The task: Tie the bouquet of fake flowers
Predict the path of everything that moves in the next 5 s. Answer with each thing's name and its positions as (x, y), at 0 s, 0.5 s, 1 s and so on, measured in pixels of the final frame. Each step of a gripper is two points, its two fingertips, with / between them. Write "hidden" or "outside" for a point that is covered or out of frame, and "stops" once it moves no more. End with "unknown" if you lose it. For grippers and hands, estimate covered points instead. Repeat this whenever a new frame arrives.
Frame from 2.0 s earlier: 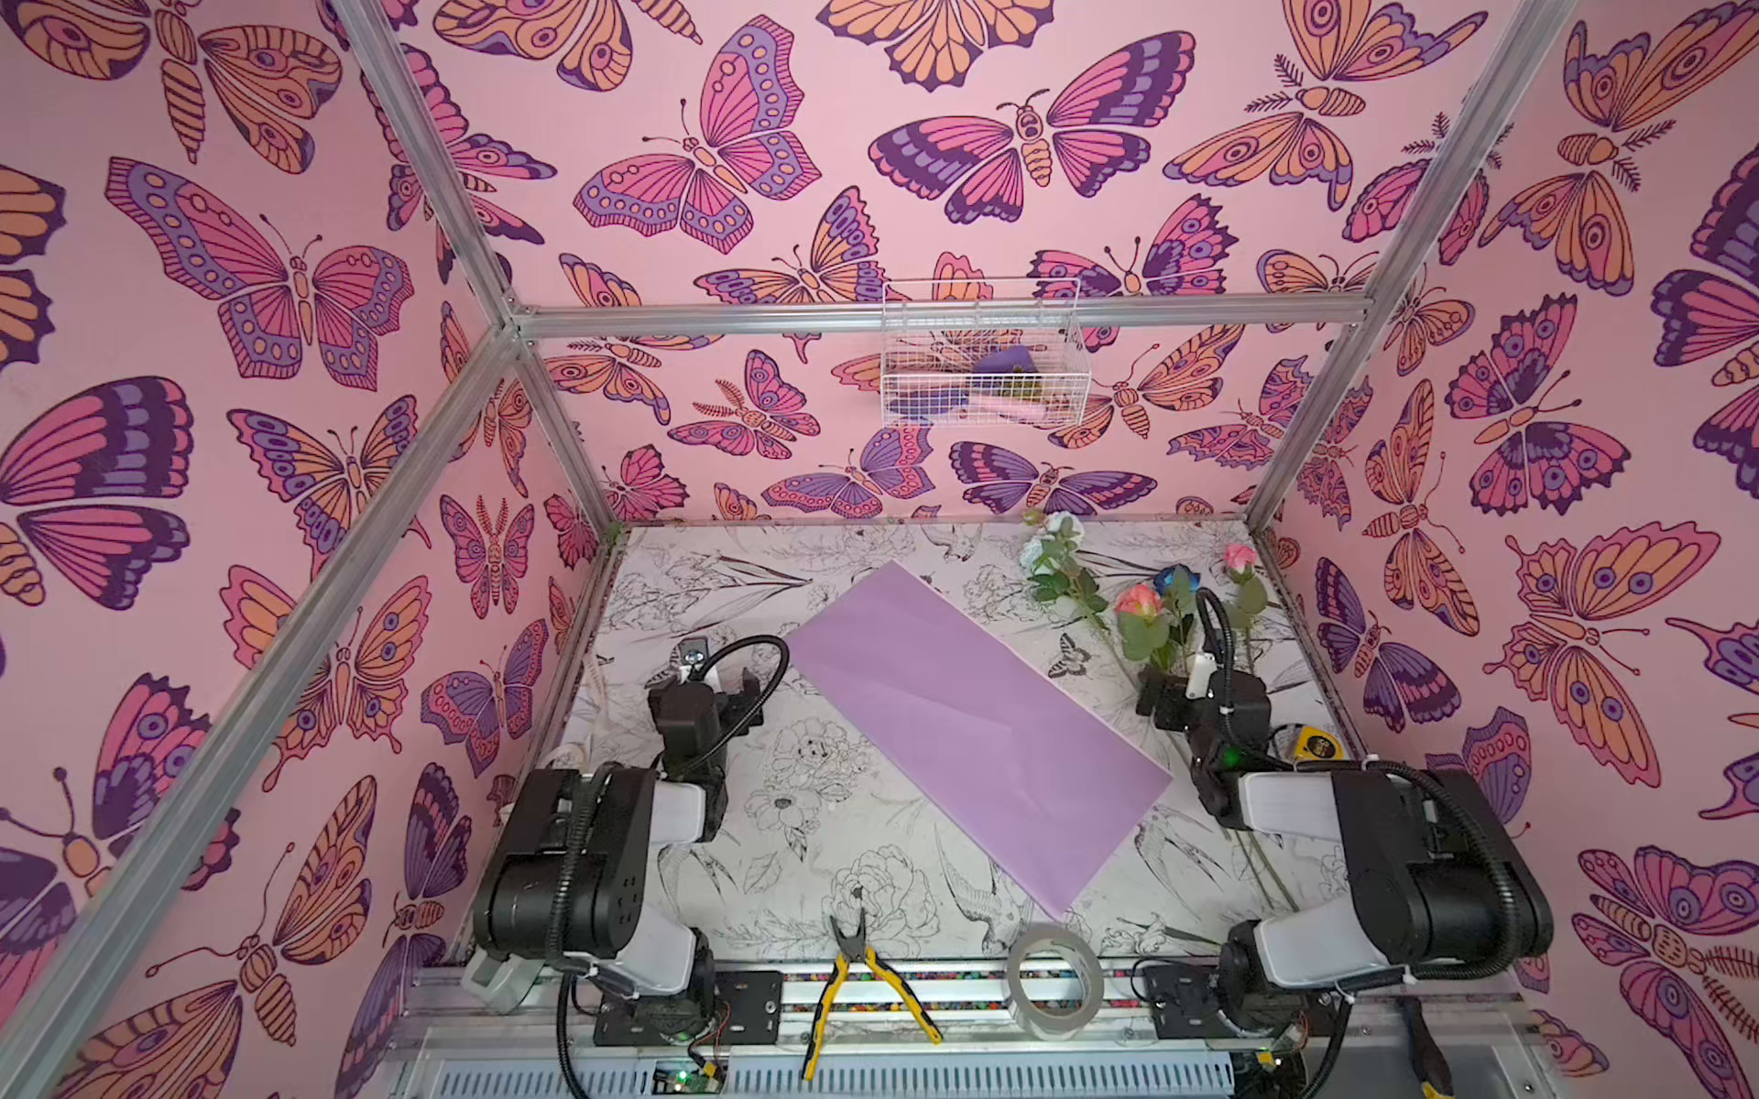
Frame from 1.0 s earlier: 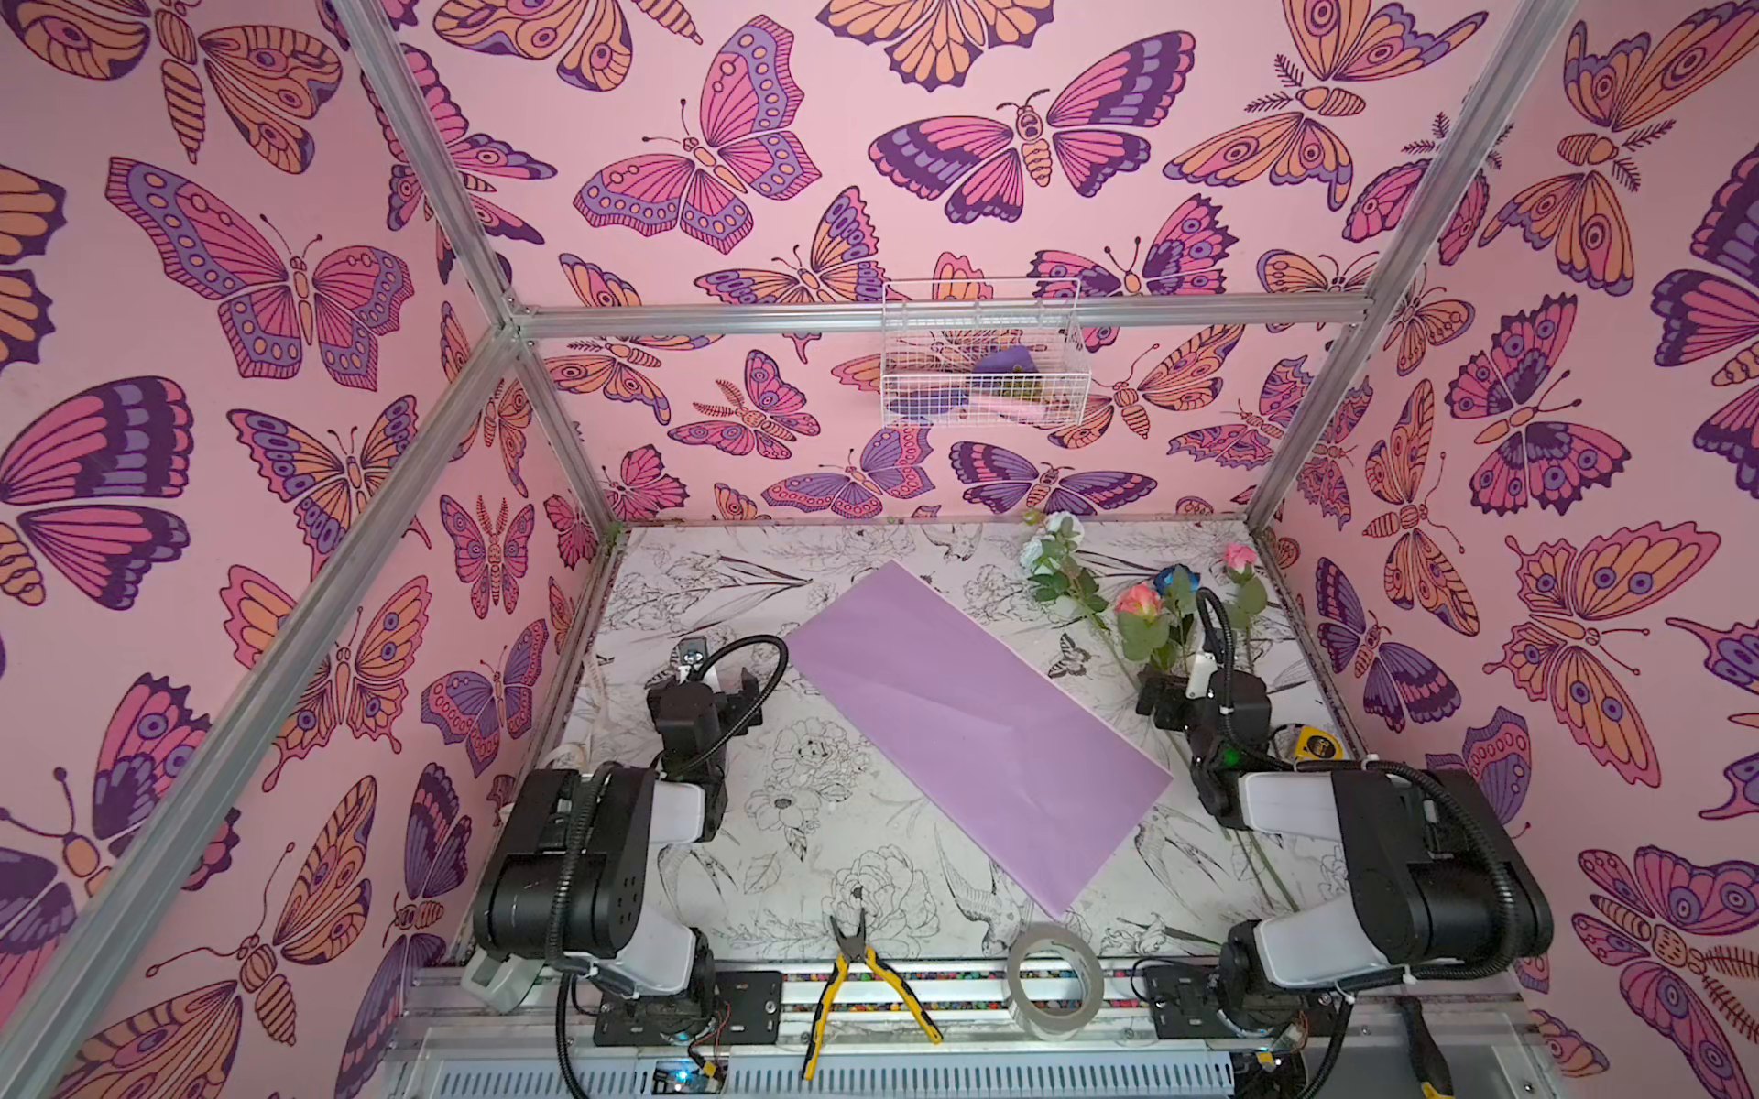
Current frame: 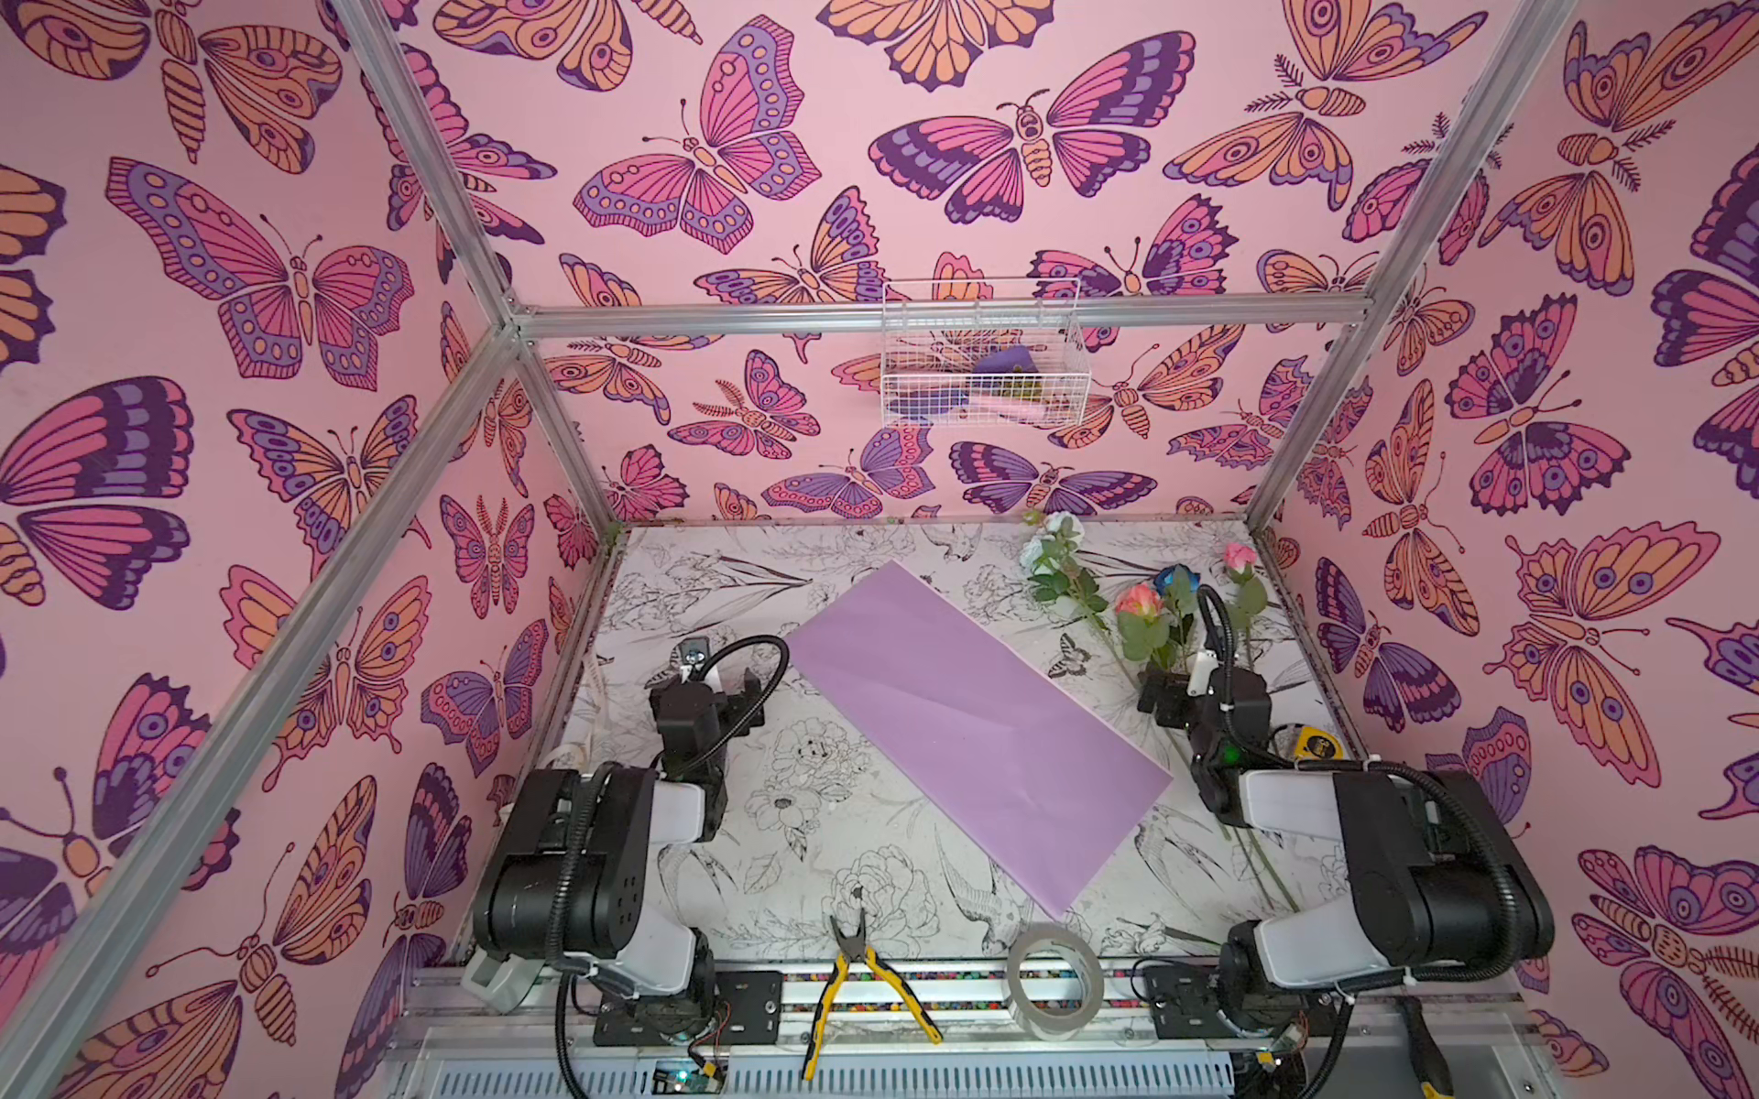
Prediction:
purple and pink wrapping paper: (976, 728) (976, 728) (976, 728) (974, 728) (968, 722) (959, 712) stops
robot's left gripper: (681, 678)/(747, 673) (652, 656)/(724, 642) (792, 690)/(856, 689) (821, 733)/(887, 732) (842, 738)/(886, 737) (857, 709)/(890, 707) (840, 684)/(875, 679) (846, 708)/(880, 703) (872, 741)/(899, 738) stops
robot's right gripper: (1155, 664)/(1222, 675) (1191, 641)/(1263, 662) (1161, 712)/(1230, 738) (1127, 757)/(1192, 783) (1117, 767)/(1168, 795) (1094, 762)/(1140, 790) (1047, 776)/(1094, 799) (1051, 727)/(1108, 743) (1036, 740)/(1092, 747) (1018, 732)/(1067, 743) (1011, 730)/(1062, 743)

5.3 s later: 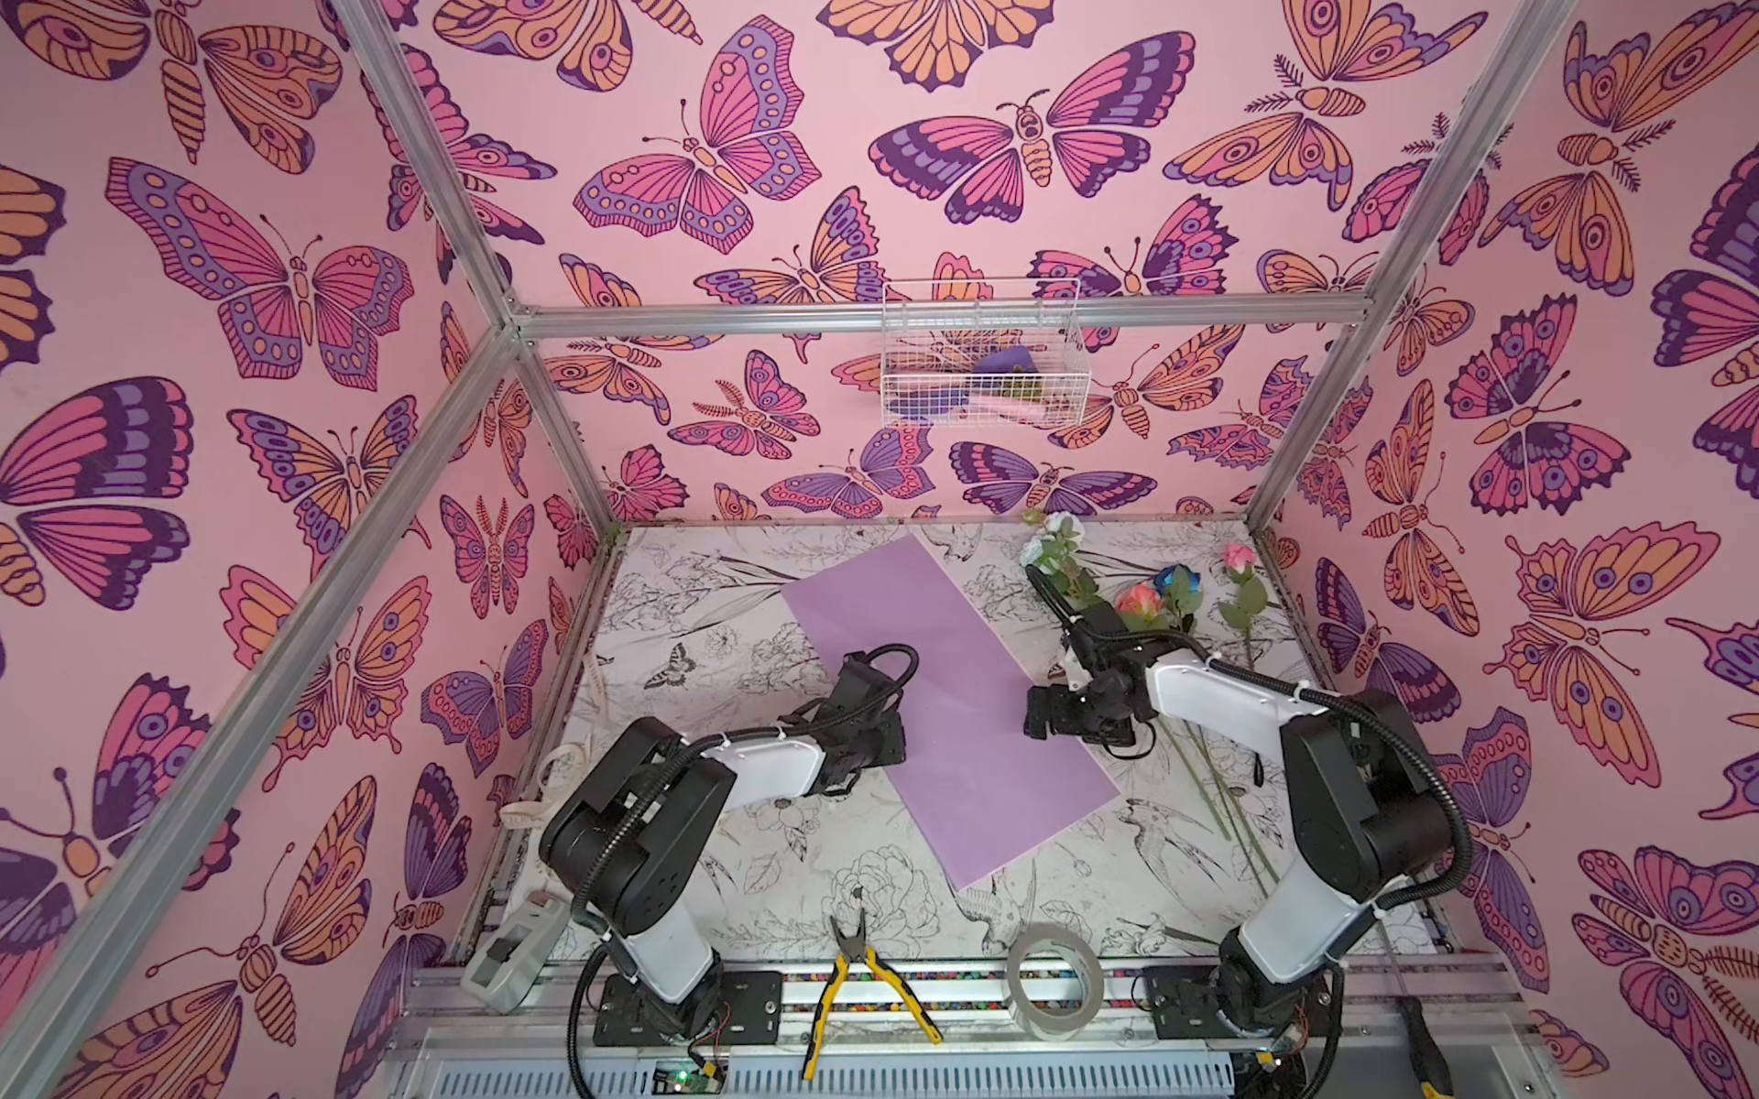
robot's left gripper: (882, 739)/(900, 737) (882, 740)/(899, 737) (883, 739)/(900, 736) (881, 740)/(903, 736) (884, 739)/(905, 734) (864, 756)/(905, 746) (880, 803)/(929, 790) (909, 805)/(954, 790) (927, 789)/(948, 780) (915, 775)/(917, 774) (903, 770)/(905, 768)
robot's right gripper: (1027, 726)/(1086, 733) (1009, 720)/(1061, 730) (998, 728)/(1050, 740) (1029, 732)/(1091, 736) (986, 731)/(1037, 742) (990, 747)/(1043, 757) (1046, 743)/(1104, 756) (1025, 736)/(1068, 755) (1004, 725)/(1041, 746) (1018, 749)/(1060, 769) (1038, 770)/(1083, 789)

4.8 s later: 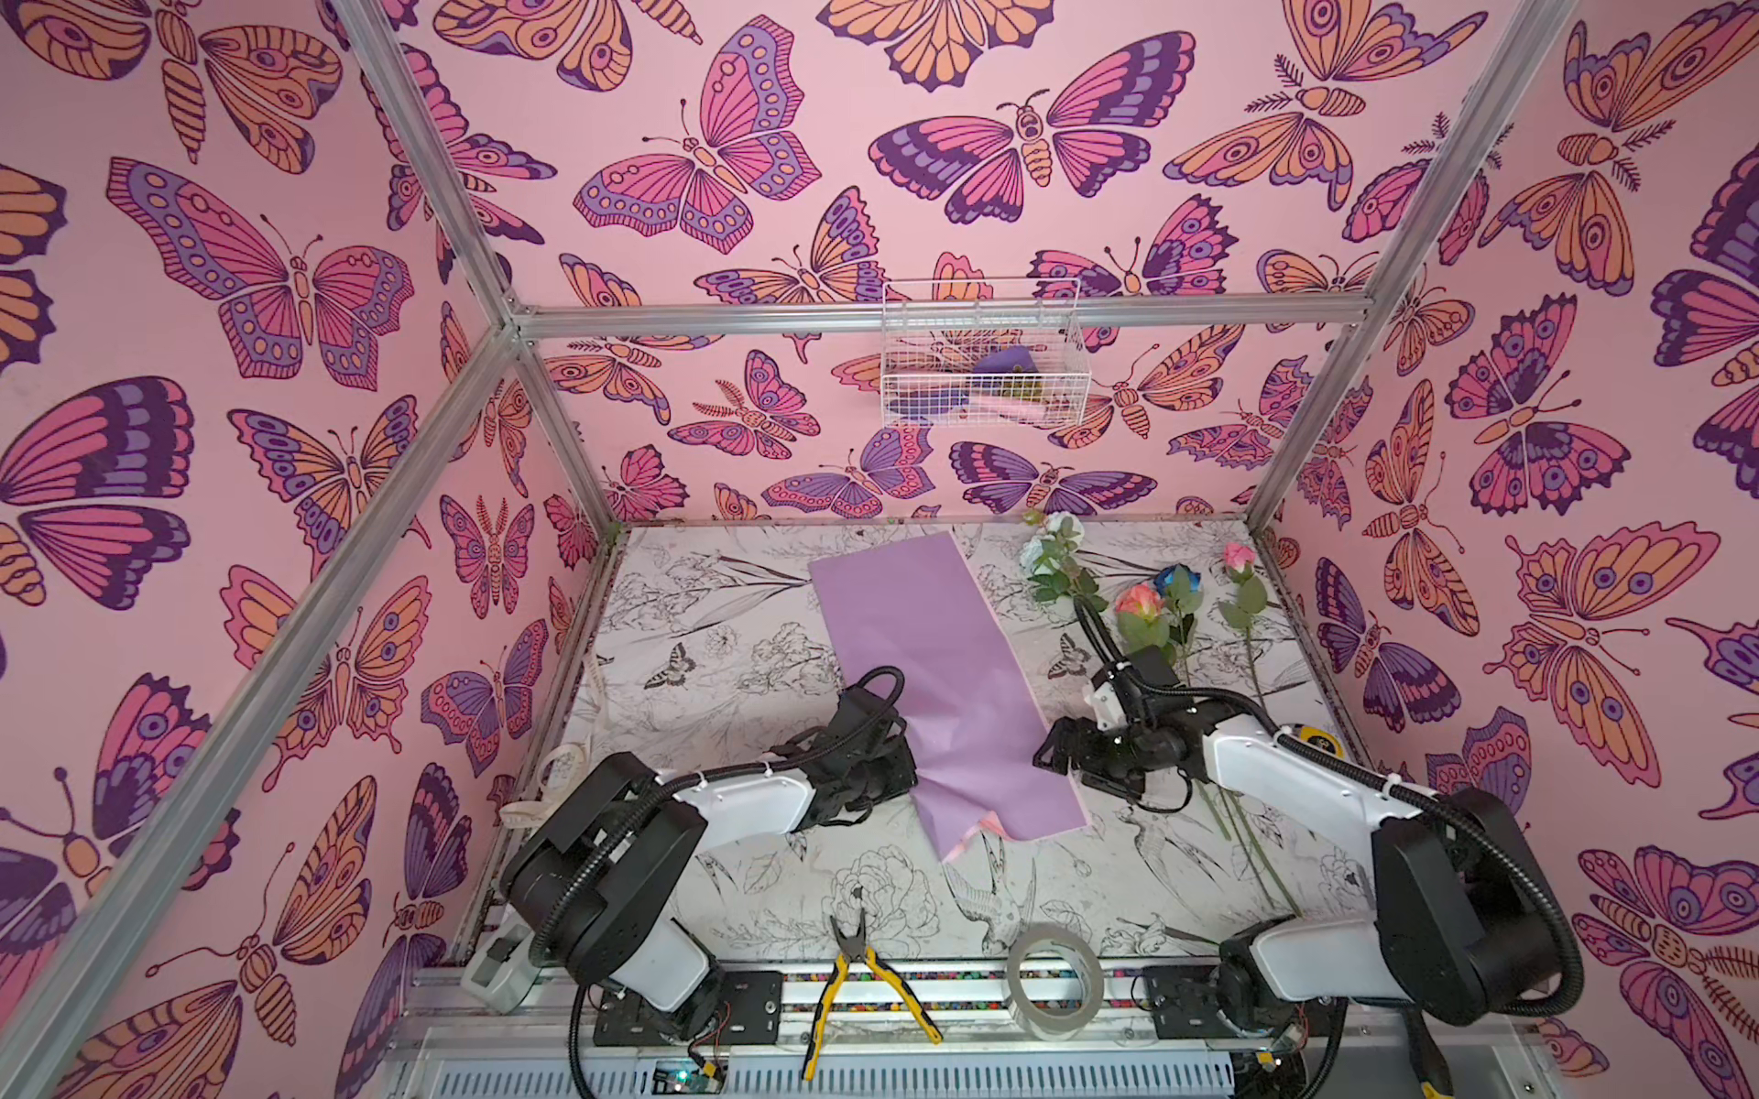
purple and pink wrapping paper: (945, 690) (939, 683) (938, 679) (941, 682) (951, 685) (982, 687) (975, 686) (973, 684) (970, 687) (917, 714) (881, 714)
robot's left gripper: (909, 772)/(912, 770) (904, 761)/(906, 760) (899, 750)/(899, 749) (901, 751)/(902, 750) (896, 761)/(907, 746) (869, 725)/(921, 716) (959, 765)/(1014, 833) (973, 743)/(1026, 803) (956, 722)/(957, 723) (795, 700)/(796, 700) (765, 705)/(766, 705)
robot's right gripper: (1036, 759)/(1082, 778) (1031, 772)/(1073, 791) (1047, 729)/(1081, 753) (1015, 678)/(1038, 695) (1006, 683)/(1008, 686) (1028, 676)/(1028, 676) (1002, 669)/(1002, 669) (993, 661)/(993, 661) (978, 647)/(991, 655) (1034, 619)/(1073, 632) (1016, 683)/(1057, 686)

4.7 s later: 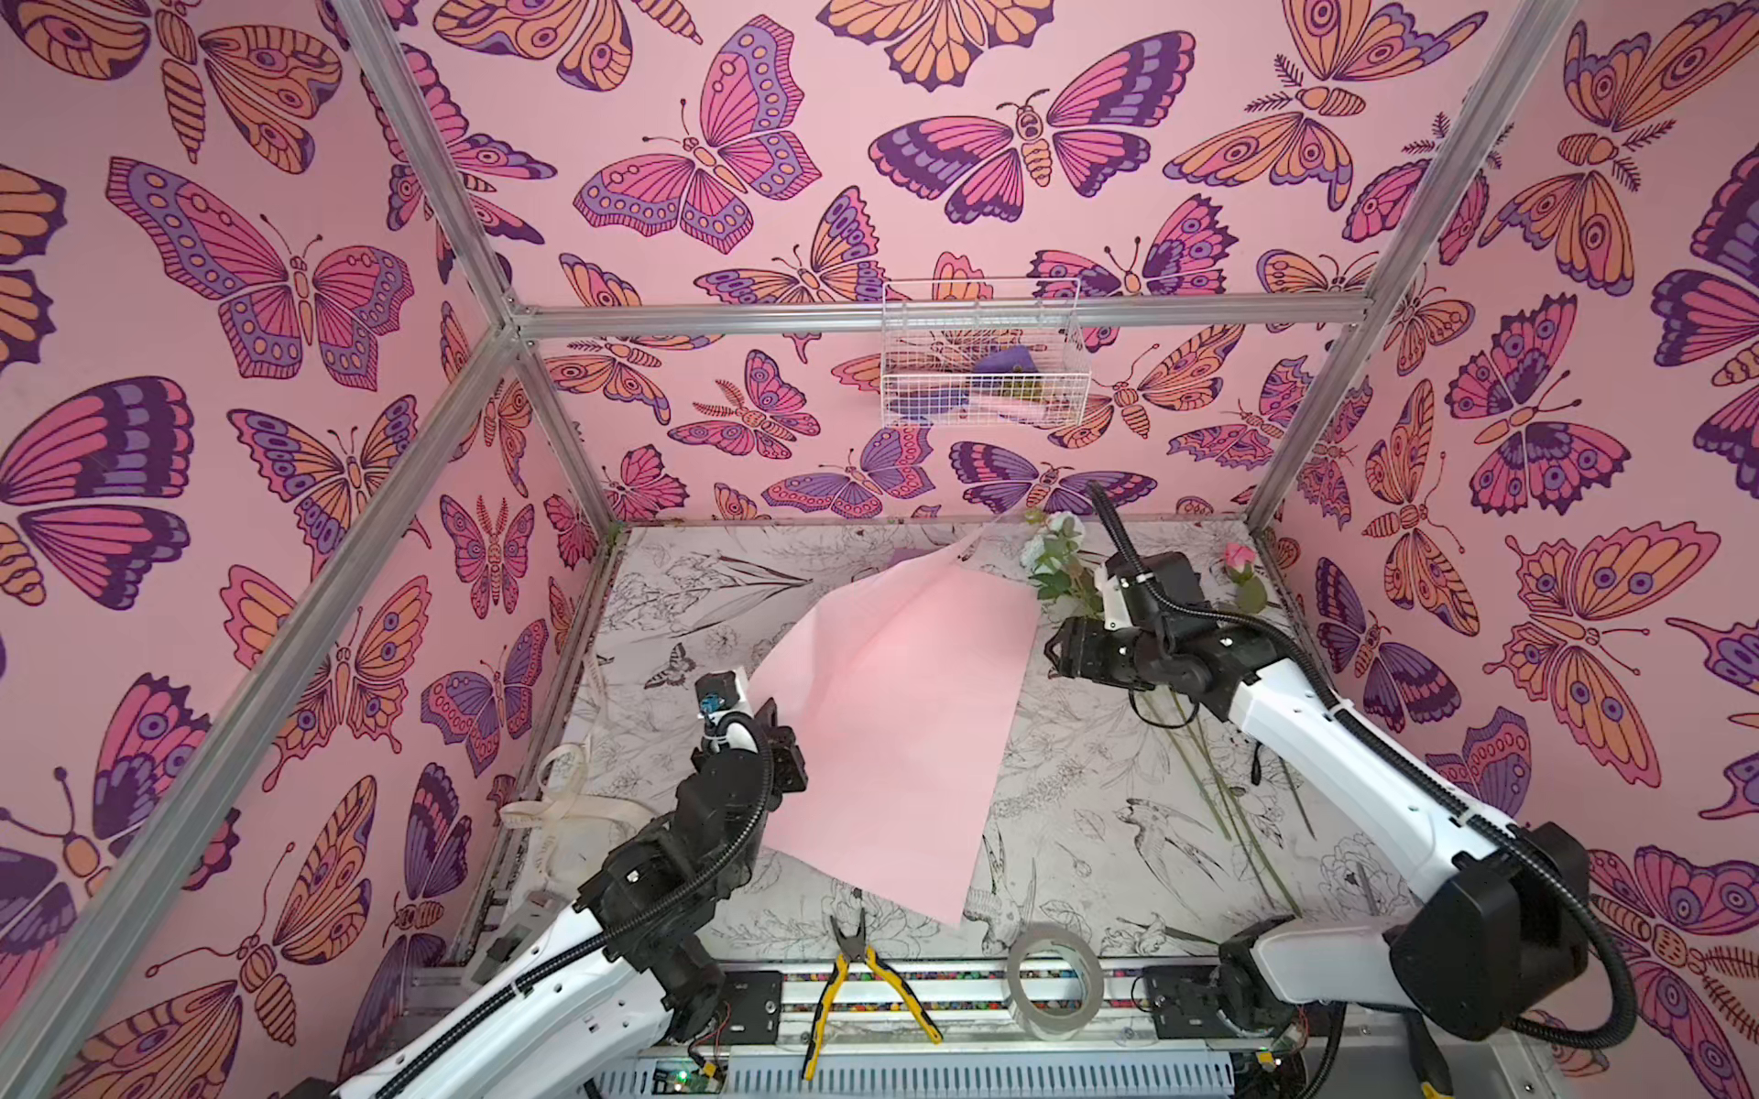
purple and pink wrapping paper: (896, 723) (871, 709) (855, 705) (838, 701) (841, 707) (844, 714) (845, 720) (838, 711) (846, 679) (861, 661) (854, 656)
robot's left gripper: (772, 701)/(773, 701) (750, 714)/(751, 713) (718, 730)/(718, 729) (683, 740)/(684, 740) (679, 760)/(680, 758) (691, 775)/(692, 774) (697, 763)/(697, 762) (698, 761)/(698, 760) (705, 744)/(705, 743) (764, 689)/(765, 688) (751, 682)/(752, 681)
robot's right gripper: (1048, 644)/(1090, 654) (979, 705)/(1020, 701) (952, 714)/(992, 706) (960, 714)/(1003, 700) (968, 672)/(1009, 655) (988, 647)/(1031, 637) (1001, 710)/(1045, 721) (973, 711)/(1000, 717) (957, 676)/(967, 677) (1029, 663)/(1044, 663) (918, 795)/(941, 785)

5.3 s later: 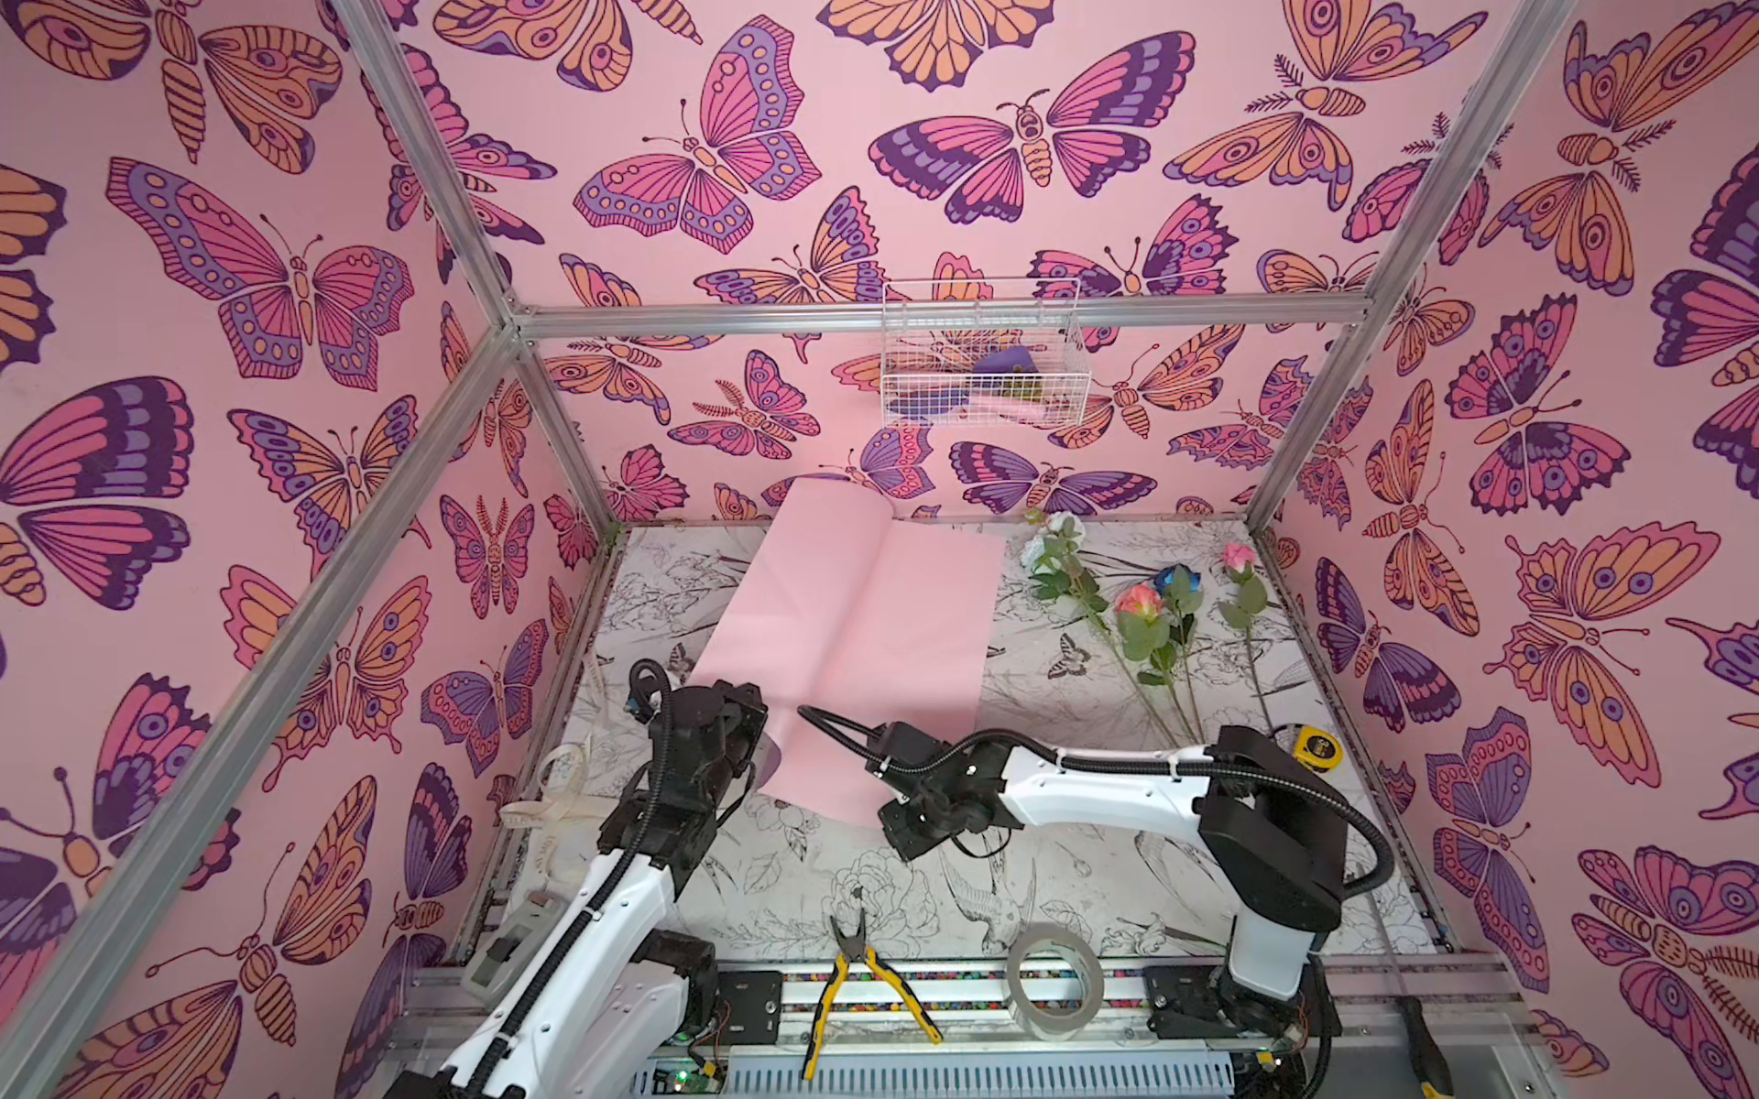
purple and pink wrapping paper: (852, 654) (845, 666) (836, 683) (830, 684) (830, 685) (833, 678) (831, 652) (830, 624) (851, 647) (847, 641) (850, 657)
robot's left gripper: (752, 687)/(753, 687) (764, 697)/(765, 696) (743, 738)/(743, 737) (736, 752)/(737, 751) (735, 734)/(735, 733) (748, 680)/(749, 679) (732, 680)/(733, 679) (742, 723)/(742, 722) (781, 778)/(792, 764) (748, 811)/(793, 755) (696, 760)/(765, 718)
robot's right gripper: (887, 833)/(908, 820) (905, 826)/(929, 811) (1011, 764)/(1040, 756) (949, 805)/(1005, 769) (872, 875)/(906, 806) (814, 862)/(849, 796) (867, 790)/(880, 768) (974, 765)/(977, 759) (1015, 777)/(1033, 750) (1038, 779)/(1074, 730) (1039, 783)/(1088, 734)

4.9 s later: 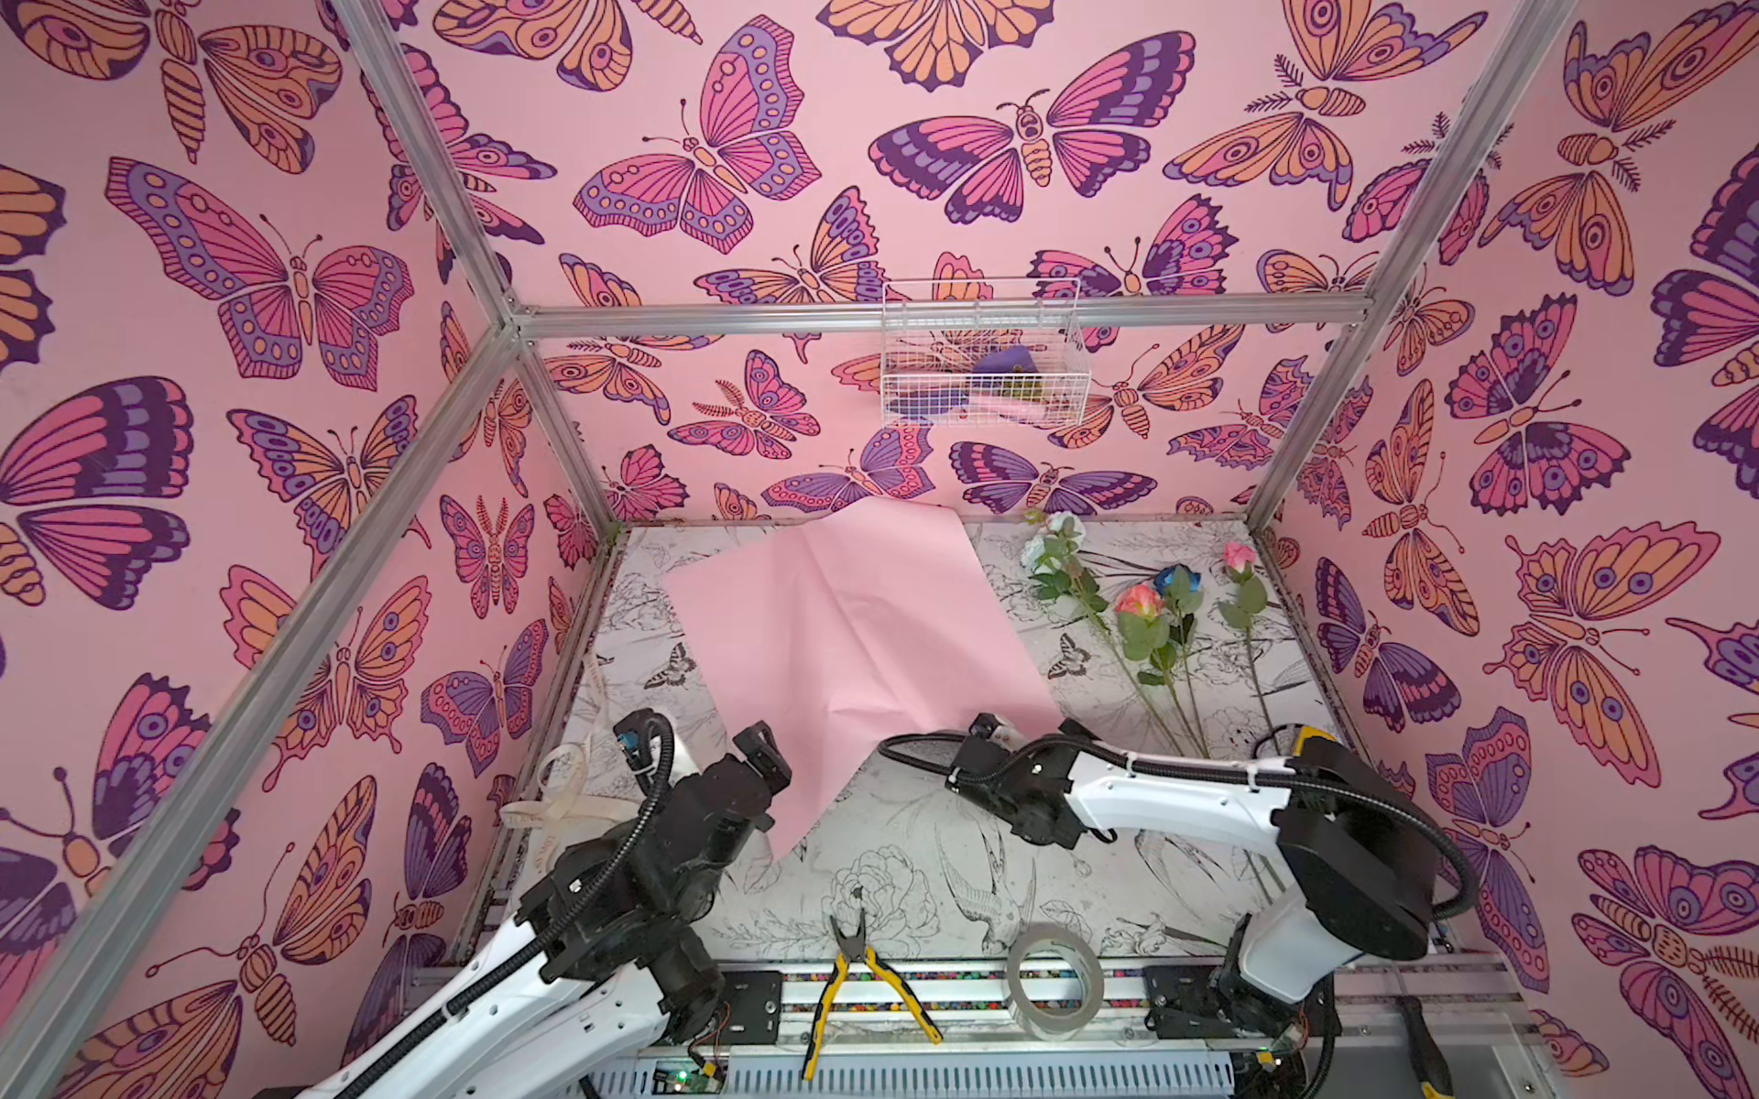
purple and pink wrapping paper: (849, 654) (858, 676) (858, 681) (858, 681) (862, 675) (862, 669) (861, 664) (866, 664) (890, 691) (900, 720) (904, 720)
robot's left gripper: (700, 772)/(765, 726) (747, 717)/(821, 695) (701, 799)/(761, 750) (717, 862)/(771, 809) (742, 864)/(794, 820) (790, 866)/(835, 837) (797, 866)/(841, 838) (798, 867)/(844, 838) (807, 792)/(856, 765) (808, 749)/(859, 725) (803, 736)/(852, 712)
robot's right gripper: (1045, 786)/(1089, 736) (1053, 780)/(1122, 747) (1024, 781)/(1097, 769) (1006, 772)/(1077, 773) (1013, 759)/(1079, 770) (1015, 751)/(1070, 772) (984, 746)/(1013, 768) (984, 753)/(984, 753) (1041, 767)/(1041, 767) (1062, 783)/(1062, 783) (1081, 766)/(1112, 780)

